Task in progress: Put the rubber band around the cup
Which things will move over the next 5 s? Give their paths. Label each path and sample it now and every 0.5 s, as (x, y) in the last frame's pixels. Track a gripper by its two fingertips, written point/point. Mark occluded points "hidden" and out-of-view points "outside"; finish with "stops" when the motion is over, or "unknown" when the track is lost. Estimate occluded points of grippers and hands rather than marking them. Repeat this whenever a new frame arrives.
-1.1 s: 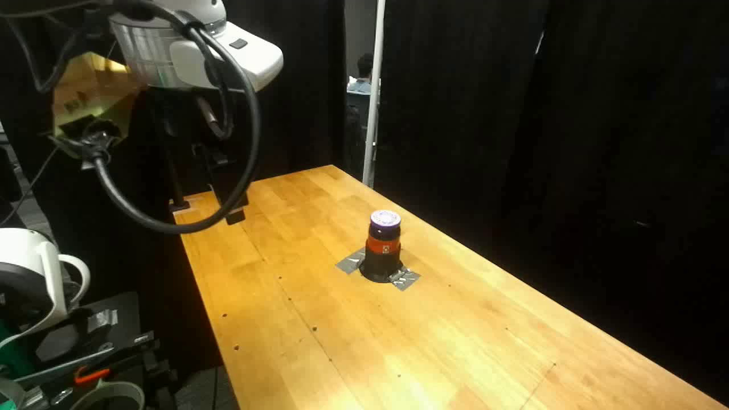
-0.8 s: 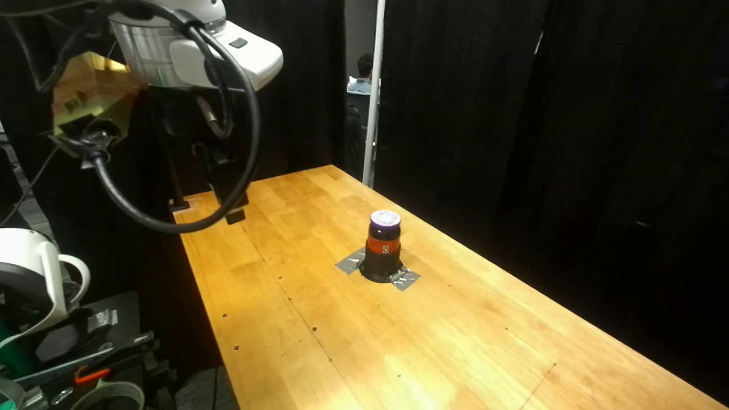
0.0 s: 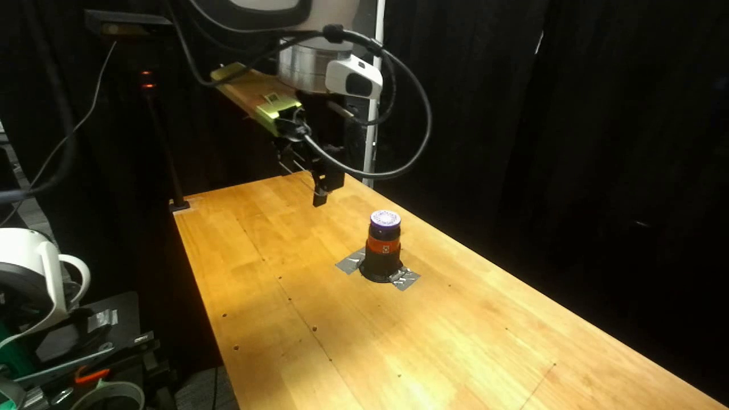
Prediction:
thin rubber band: (303, 179) (359, 182) (393, 202) (399, 213) (387, 221) (384, 224) (382, 226) (377, 229) (367, 236) (373, 240) (376, 239)
gripper: (317, 204)/(286, 176) (374, 203)/(344, 181) (409, 216)/(379, 199) (414, 229)/(385, 212) (400, 236)/(371, 218) (397, 240)/(368, 223) (395, 242)/(368, 225) (387, 243)/(362, 225) (361, 256)/(339, 236) (357, 259)/(341, 244) (354, 258)/(350, 254)

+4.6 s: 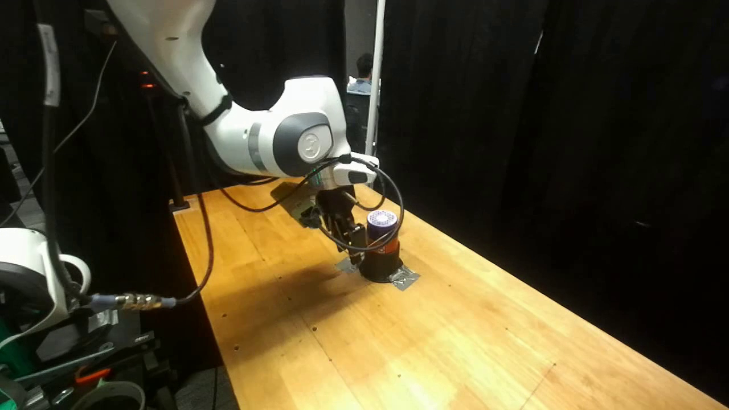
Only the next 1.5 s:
gripper: (355, 260)/(341, 248) (356, 255)/(353, 252) (360, 230)/(356, 227) (345, 217)/(341, 216)

